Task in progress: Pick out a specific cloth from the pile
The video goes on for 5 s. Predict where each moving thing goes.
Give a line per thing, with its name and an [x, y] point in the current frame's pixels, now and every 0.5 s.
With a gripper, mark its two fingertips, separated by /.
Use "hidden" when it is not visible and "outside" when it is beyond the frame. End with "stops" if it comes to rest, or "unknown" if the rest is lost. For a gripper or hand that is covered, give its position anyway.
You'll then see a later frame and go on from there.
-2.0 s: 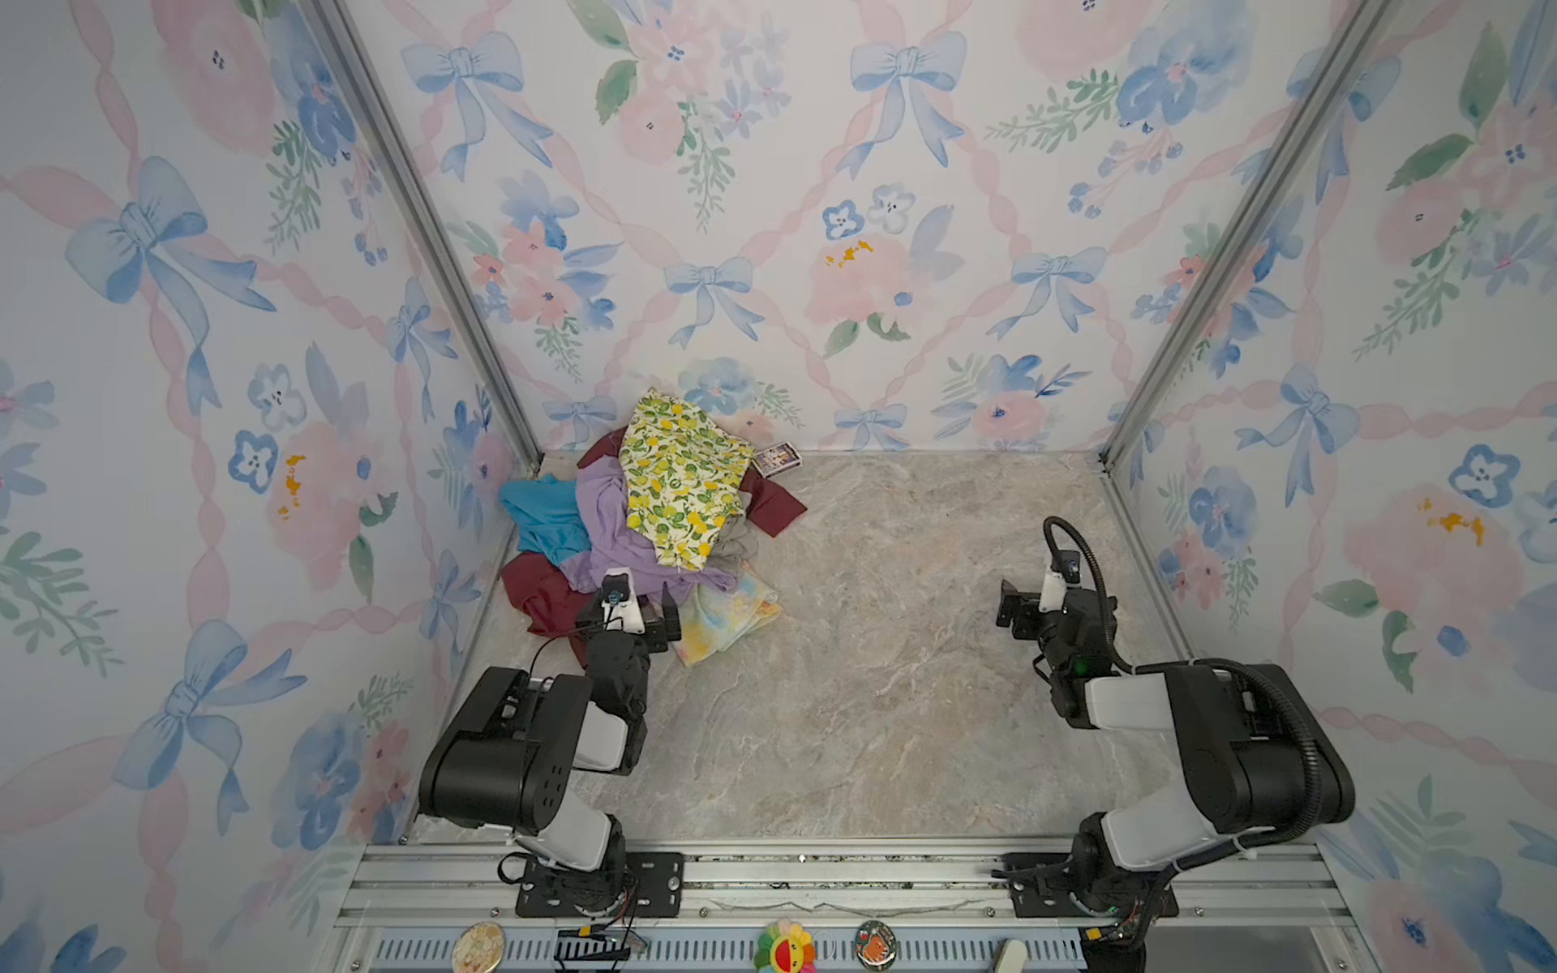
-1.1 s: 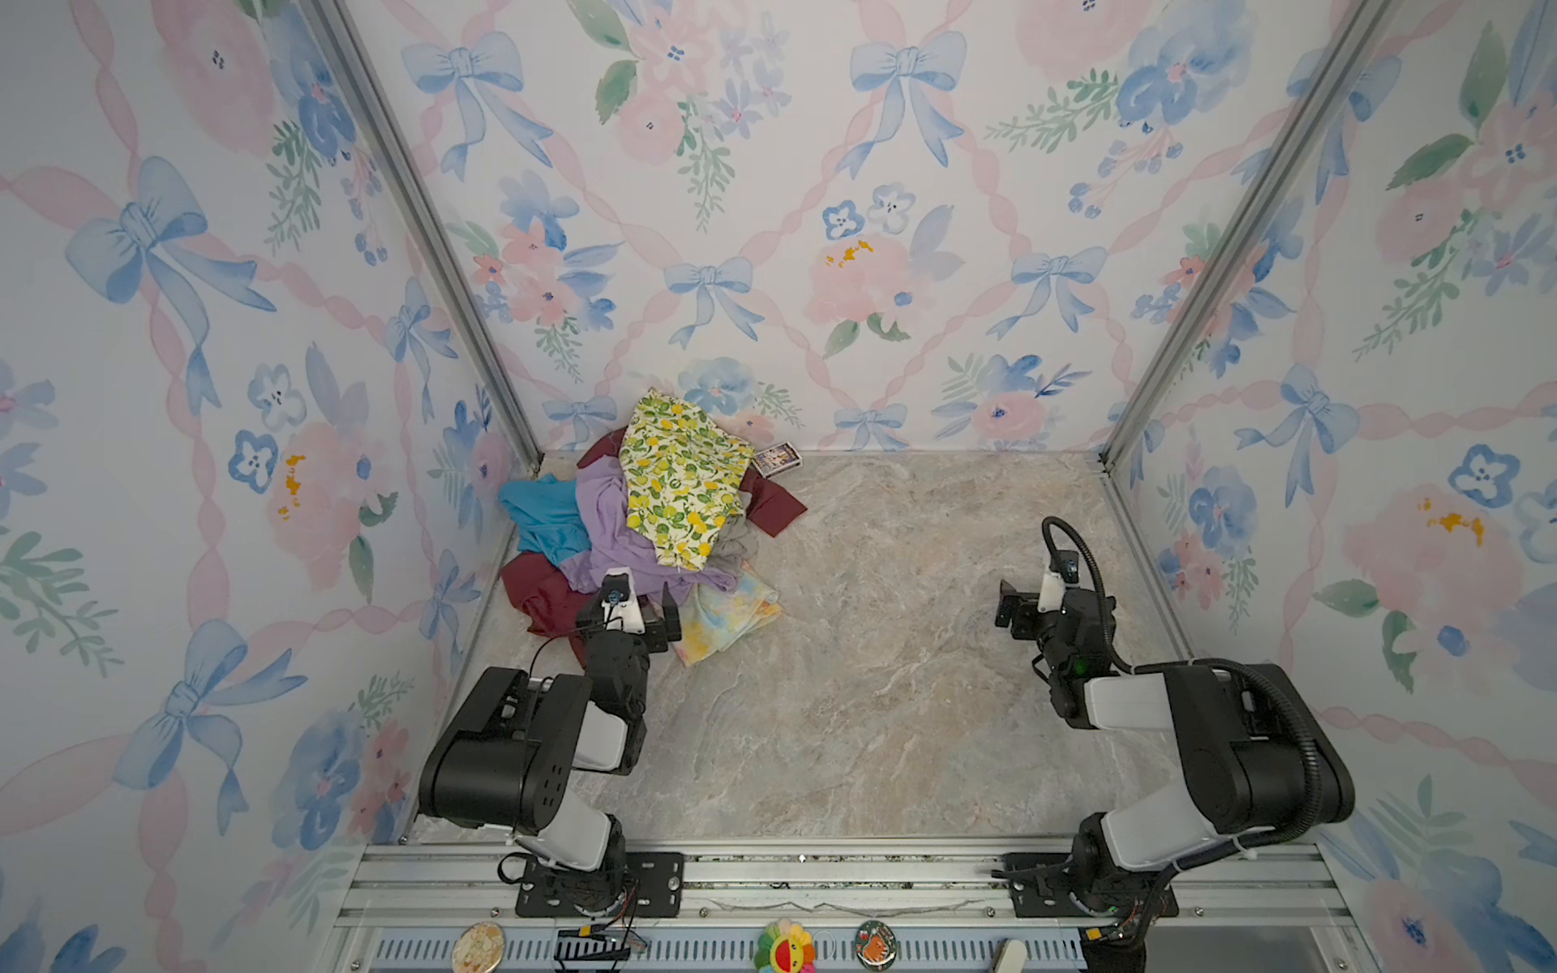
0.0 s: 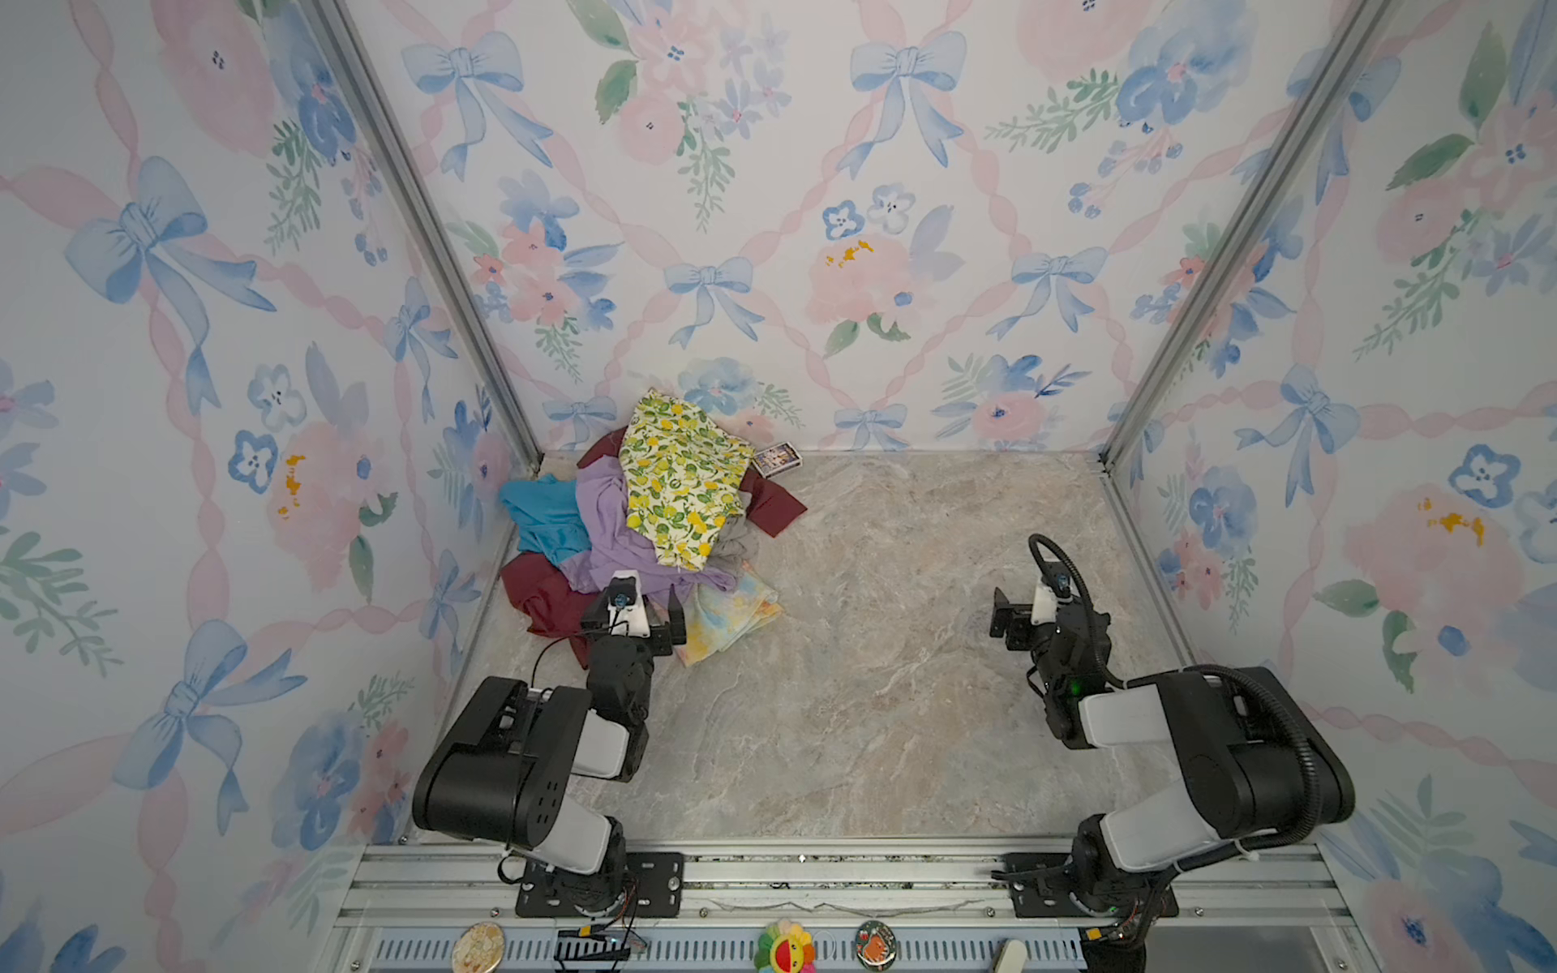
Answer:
robot's left gripper: [612, 590]/[674, 589] [603, 582]/[666, 575] [585, 558]/[648, 537] [562, 571]/[617, 540] [568, 634]/[604, 603] [547, 633]/[572, 598] [526, 565]/[545, 536] [538, 545]/[555, 516] [545, 533]/[563, 505] [558, 527]/[560, 524] [549, 509]/[550, 508]
robot's right gripper: [996, 591]/[1056, 591] [992, 599]/[1054, 597] [995, 569]/[1062, 568] [875, 558]/[937, 541] [784, 594]/[844, 571] [790, 603]/[849, 579] [790, 618]/[845, 587] [781, 629]/[833, 594] [778, 650]/[824, 606] [768, 657]/[811, 609] [759, 656]/[801, 608]

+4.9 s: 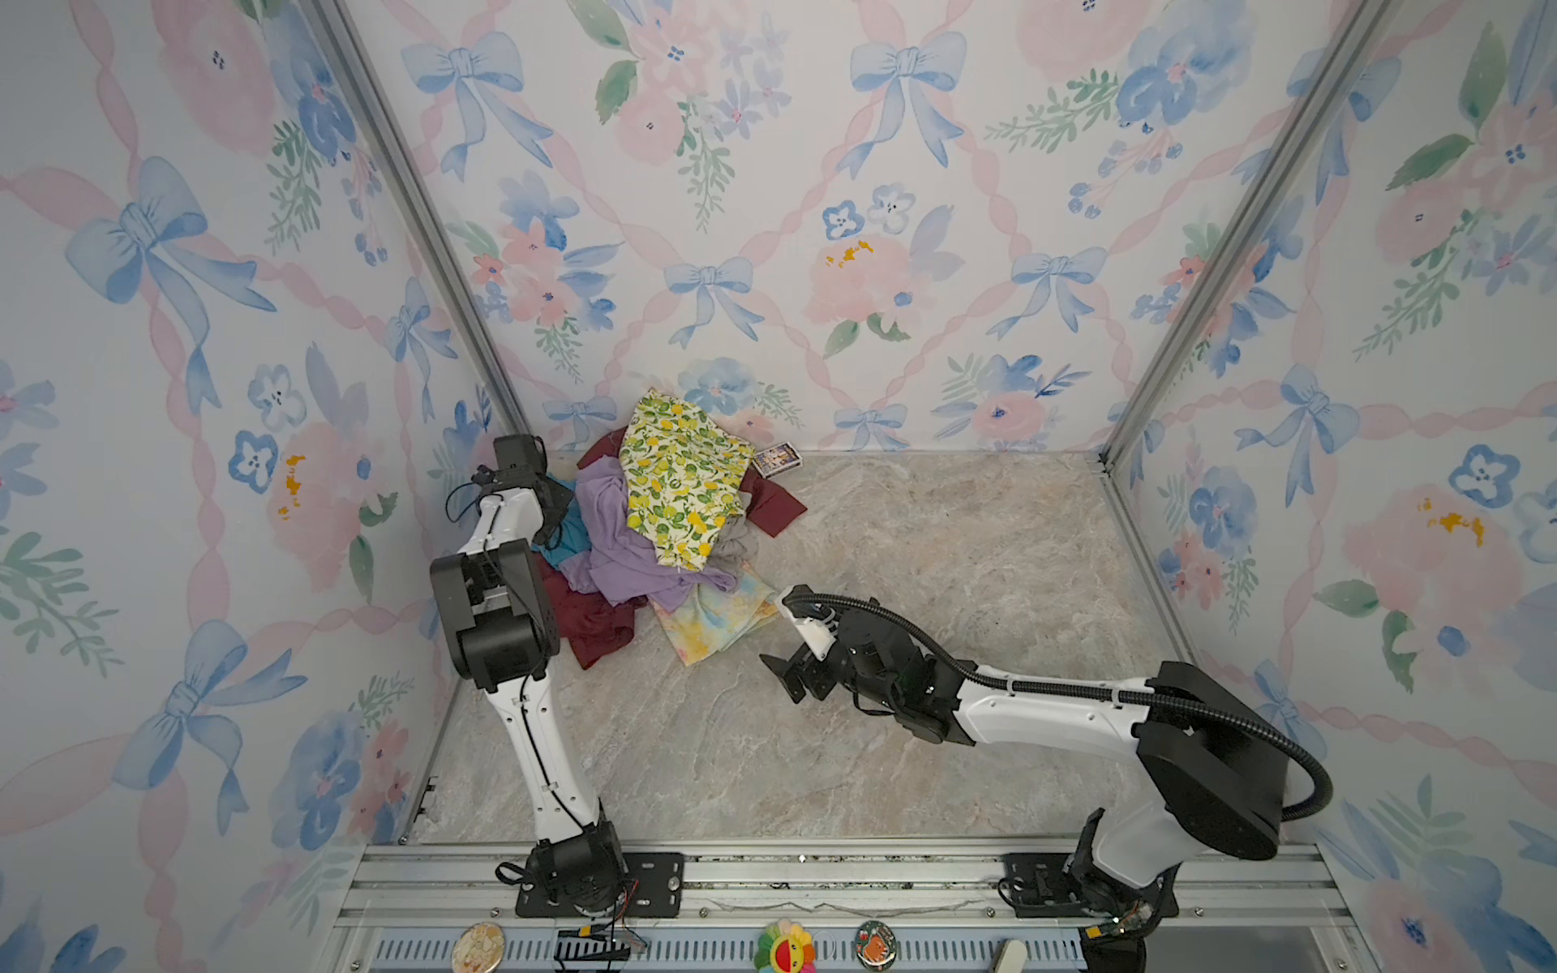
teal cloth: [547, 518] [547, 504] [547, 477] [560, 429] [599, 401] [651, 384] [787, 417] [866, 455] [878, 511] stops
robot's left gripper: [551, 514]/[552, 513] [544, 459]/[545, 458] [527, 396]/[528, 395] [530, 343]/[531, 342] [578, 288]/[580, 287] [658, 274]/[659, 273] [783, 266]/[784, 265] [870, 324]/[871, 324] [899, 385]/[901, 384] [892, 416]/[893, 416] [860, 452]/[868, 451]
robot's right gripper: [762, 657]/[804, 610] [755, 658]/[798, 612] [758, 655]/[805, 608] [768, 643]/[818, 600] [787, 628]/[841, 589] [835, 577]/[896, 551] [849, 558]/[908, 537] [860, 490]/[921, 481] [885, 456]/[945, 455] [912, 440]/[915, 440] [911, 436]/[915, 436]

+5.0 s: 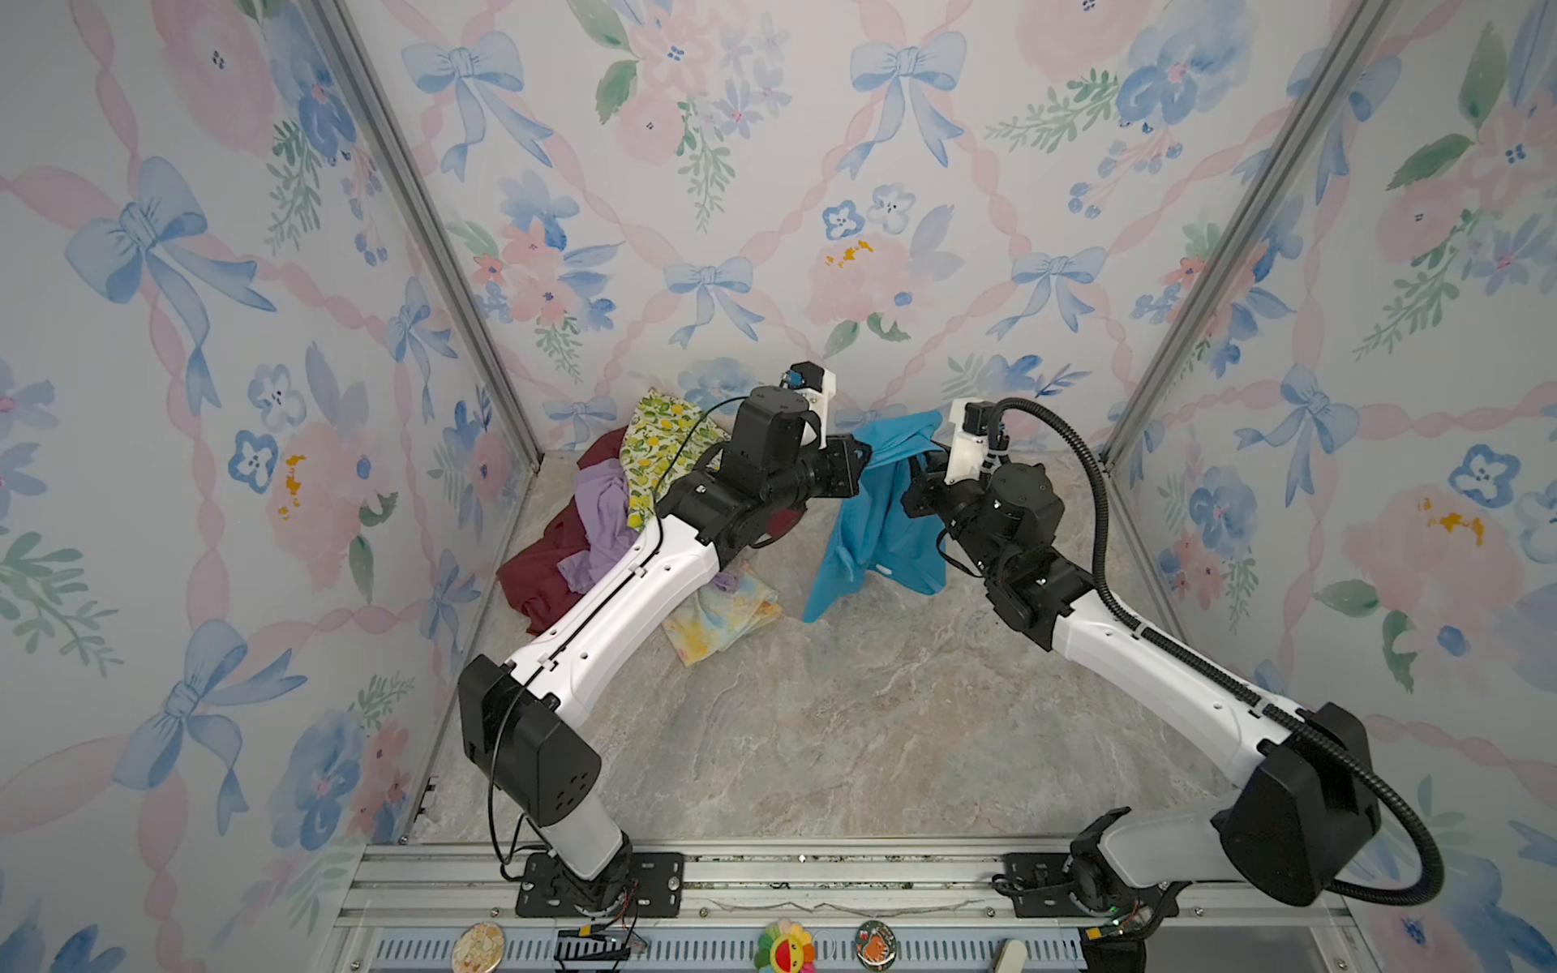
teal cloth: [883, 511] [980, 485] [1056, 491] [1058, 488] [1045, 509] [1032, 545] [1017, 568] [1008, 570] [1003, 552] [1000, 537] [1000, 533]
robot's left gripper: [860, 452]/[868, 451] [834, 478]/[876, 487] [808, 526]/[853, 544] [799, 545]/[841, 566] [786, 552]/[828, 571] [781, 560]/[822, 577] [757, 543]/[801, 556] [751, 541]/[795, 553] [733, 533]/[777, 541] [725, 532]/[770, 538] [700, 519]/[760, 523]
robot's right gripper: [912, 436]/[915, 436] [1009, 393]/[1013, 393] [1101, 394]/[1105, 395] [1107, 390]/[1111, 391] [1098, 406]/[1101, 407] [1062, 502]/[1065, 503] [1039, 547]/[1042, 548] [1021, 553]/[1024, 554] [1010, 531]/[1013, 532] [989, 515]/[1014, 522] [1005, 452]/[1061, 469]

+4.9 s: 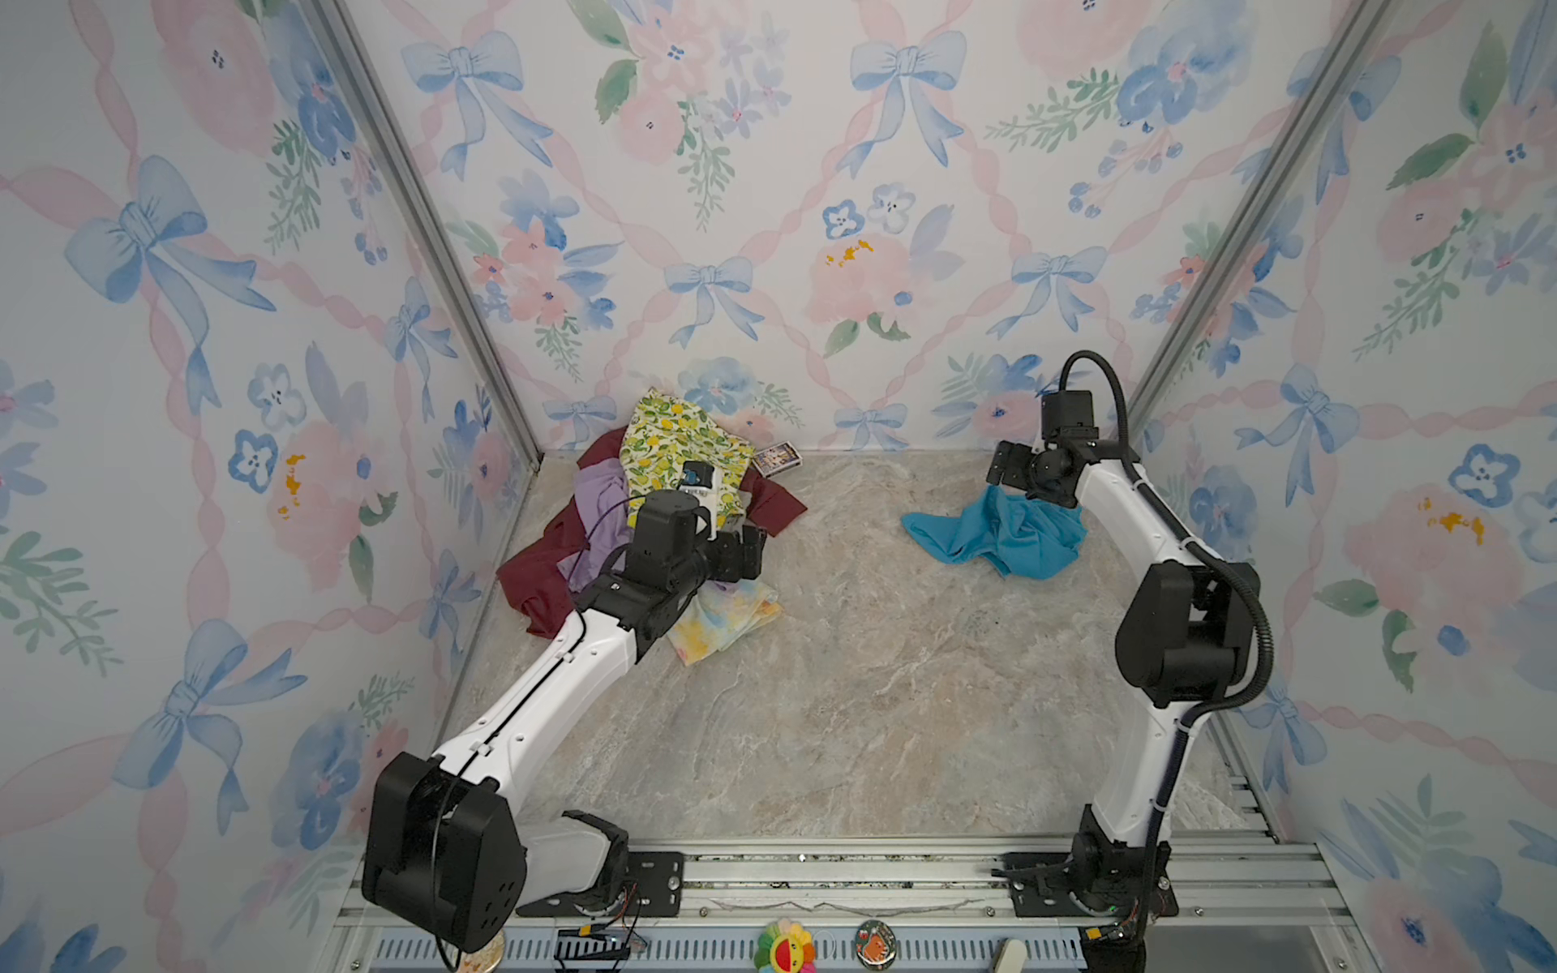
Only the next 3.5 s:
robot's left gripper: [708, 529]/[764, 533] [674, 516]/[738, 517] [612, 541]/[680, 529] [579, 572]/[640, 552] [589, 578]/[652, 567] [599, 599]/[660, 592] stops
robot's right gripper: [994, 470]/[1047, 486] [1025, 453]/[1087, 469] [1028, 539]/[1098, 547] [1030, 587]/[1098, 595] [1014, 604]/[1079, 610] [1011, 592]/[1075, 598] [1012, 588]/[1075, 594] [1006, 575]/[1066, 579]

